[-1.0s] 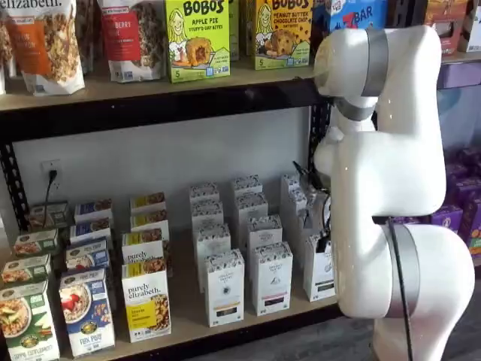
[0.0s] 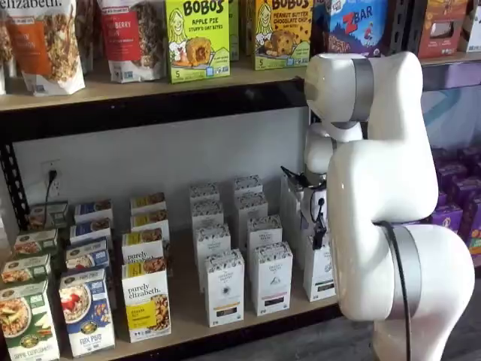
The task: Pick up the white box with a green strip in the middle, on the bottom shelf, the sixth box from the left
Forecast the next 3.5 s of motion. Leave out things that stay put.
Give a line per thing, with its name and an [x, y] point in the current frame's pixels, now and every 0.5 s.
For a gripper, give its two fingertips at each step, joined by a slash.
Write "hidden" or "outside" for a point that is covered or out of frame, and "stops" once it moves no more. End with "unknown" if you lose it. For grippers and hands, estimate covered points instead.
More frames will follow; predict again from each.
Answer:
robot gripper: [316, 249]/[344, 242] [322, 253]/[348, 247] [323, 261]/[349, 254] [323, 264]/[349, 257] stops

